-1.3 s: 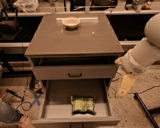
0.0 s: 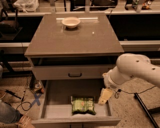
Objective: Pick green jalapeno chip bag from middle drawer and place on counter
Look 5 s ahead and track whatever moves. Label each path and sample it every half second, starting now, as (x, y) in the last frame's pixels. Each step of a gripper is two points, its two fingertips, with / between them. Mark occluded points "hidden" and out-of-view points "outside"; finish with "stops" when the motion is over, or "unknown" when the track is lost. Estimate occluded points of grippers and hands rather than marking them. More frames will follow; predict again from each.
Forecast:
green jalapeno chip bag: (83, 105) (83, 105) (83, 105) (83, 105) (83, 105) (83, 105) (83, 105) (83, 105) (84, 104) (86, 101) (87, 98)
robot gripper with yellow fingers: (100, 104)/(103, 75) (96, 104)/(99, 78) (92, 104)/(96, 80) (89, 106)/(93, 84) (86, 109)/(90, 88) (85, 111)/(89, 90) (84, 113)/(88, 93) (83, 113)/(88, 95) (84, 110)/(88, 95) (86, 105)/(89, 95) (88, 101)/(90, 94)

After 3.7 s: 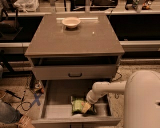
green jalapeno chip bag: (84, 105) (85, 103) (86, 100) (90, 95) (98, 87) (102, 88) (106, 80) (107, 61) (105, 45) (98, 39) (91, 32)
robot gripper with yellow fingers: (83, 113)/(88, 96) (85, 108)/(88, 95) (87, 104)/(89, 94) (91, 98)/(93, 91) (100, 92)/(102, 83) (104, 92)/(107, 84) (108, 85)/(111, 76) (108, 67)/(114, 58) (106, 51)/(112, 42) (99, 44)/(105, 36) (92, 37)/(98, 29)

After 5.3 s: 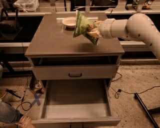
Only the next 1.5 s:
green jalapeno chip bag: (86, 28) (84, 31) (82, 34) (80, 36)
robot gripper with yellow fingers: (87, 33)/(93, 24) (84, 38)/(93, 22) (82, 42)/(93, 20) (80, 46)/(93, 19)

